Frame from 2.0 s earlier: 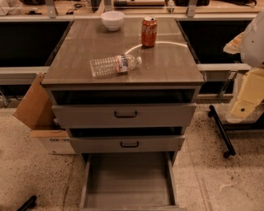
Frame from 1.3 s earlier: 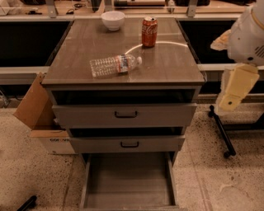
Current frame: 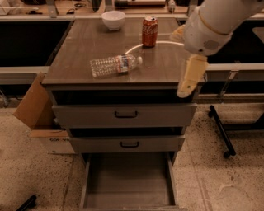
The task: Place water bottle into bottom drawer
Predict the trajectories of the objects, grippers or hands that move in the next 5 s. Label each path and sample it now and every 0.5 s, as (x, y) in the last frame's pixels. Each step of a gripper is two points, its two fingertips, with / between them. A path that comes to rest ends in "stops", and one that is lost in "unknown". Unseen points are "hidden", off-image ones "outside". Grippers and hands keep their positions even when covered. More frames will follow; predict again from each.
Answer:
clear plastic water bottle: (115, 66) (115, 66) (115, 66) (115, 66) (115, 66) (115, 66) (115, 66) (116, 67) (119, 70) (132, 68) (137, 67)
robot gripper with yellow fingers: (182, 95)/(171, 37) (163, 89)/(150, 36) (149, 85)/(134, 37) (140, 83)/(124, 38) (132, 83)/(115, 40) (126, 84)/(108, 43) (122, 86)/(103, 47) (117, 85)/(103, 57) (114, 82)/(107, 64) (125, 80)/(118, 61) (130, 79)/(123, 60)

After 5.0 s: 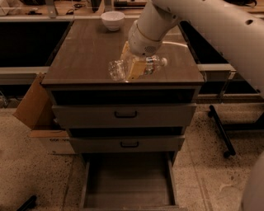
clear plastic water bottle: (137, 67) (137, 80) (136, 96) (128, 124) (119, 144) (115, 151) (107, 163) (102, 163) (103, 164) (106, 165) (112, 165)
robot gripper with yellow fingers: (130, 79)/(123, 60) (128, 91)/(122, 73) (123, 108)/(120, 89) (114, 134)/(114, 115) (106, 152)/(108, 134) (103, 159)/(104, 141) (95, 169)/(97, 153) (91, 169)/(95, 153) (91, 169)/(95, 154) (95, 170)/(98, 155) (102, 170)/(106, 156)

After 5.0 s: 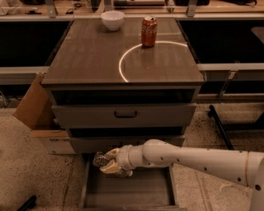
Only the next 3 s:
clear plastic water bottle: (112, 165) (115, 167) (115, 169) (116, 173) (117, 176) (119, 178) (120, 181)
robot gripper with yellow fingers: (102, 170)/(106, 156) (106, 172)/(109, 159) (107, 174)/(110, 161) (108, 177)/(111, 164) (109, 180)/(112, 167) (110, 181)/(113, 170) (111, 183)/(114, 173)

